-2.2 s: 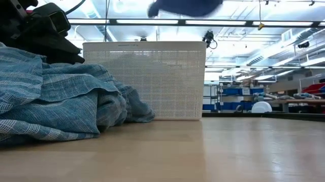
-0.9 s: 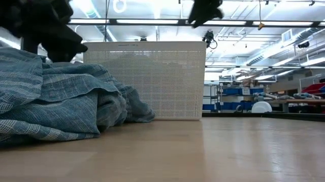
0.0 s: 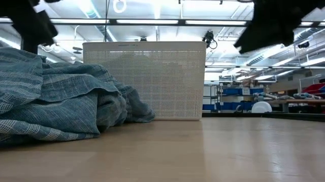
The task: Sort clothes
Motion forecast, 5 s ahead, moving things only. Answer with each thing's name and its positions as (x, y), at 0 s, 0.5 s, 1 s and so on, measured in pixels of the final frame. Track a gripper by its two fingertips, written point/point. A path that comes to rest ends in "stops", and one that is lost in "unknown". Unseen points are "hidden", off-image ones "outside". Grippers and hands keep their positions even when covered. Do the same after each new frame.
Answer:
blue striped garment: (60, 97) (60, 97) (60, 97) (61, 100) (81, 109) (116, 95) (144, 49) (124, 28) (115, 39) (124, 51) (120, 58)
robot's left gripper: (53, 44)/(47, 36) (96, 38)/(93, 29) (97, 43)/(92, 28) (41, 75)/(31, 65) (72, 116)/(70, 110) (144, 10)/(144, 10) outside outside outside (139, 24)/(139, 24) (163, 76)/(164, 76)
robot's right gripper: (234, 45)/(239, 51) (232, 40)/(235, 47) (229, 37)/(233, 43) (229, 36)/(232, 42) (227, 37)/(231, 43) (226, 39)/(229, 44) (226, 39)/(229, 44) (225, 38)/(229, 43) (225, 38)/(228, 42) (223, 39)/(227, 42) (222, 40)/(226, 43)

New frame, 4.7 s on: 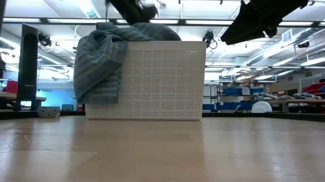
blue striped garment: (121, 55) (119, 61) (119, 61) (119, 61) (118, 61) (118, 61) (119, 62) (120, 61) (120, 59) (121, 57) (131, 59)
robot's left gripper: (153, 41)/(153, 41) (163, 88)/(164, 88) (155, 55)/(158, 54) (121, 25)/(122, 21) (120, 60)/(124, 57) (116, 94)/(120, 95) (127, 73)/(131, 72) (118, 30)/(121, 27) (96, 32)/(96, 29) (104, 36)/(104, 36) (123, 2)/(123, 2)

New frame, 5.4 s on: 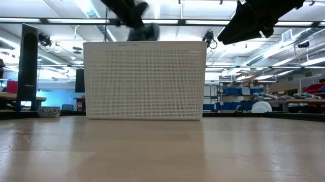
robot's left gripper: (143, 26)/(143, 26) (148, 86)/(148, 85) (145, 73)/(148, 71) (130, 30)/(132, 27) outside (86, 16)/(80, 9) (85, 45)/(79, 40) (80, 42)/(74, 37) (75, 38)/(68, 34) (75, 36)/(68, 31) (73, 36)/(66, 30)
robot's right gripper: (219, 40)/(223, 43) (218, 40)/(223, 43) (218, 40)/(223, 43) (220, 42)/(223, 46) (228, 44)/(226, 49) (232, 44)/(229, 50) (231, 43)/(228, 49) (224, 45)/(223, 50) (219, 60)/(220, 64) (237, 52)/(234, 59) (242, 62)/(241, 68)

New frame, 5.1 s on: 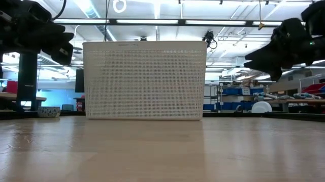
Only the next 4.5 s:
robot's right gripper: (243, 60)/(242, 66) (249, 64)/(247, 67) stops

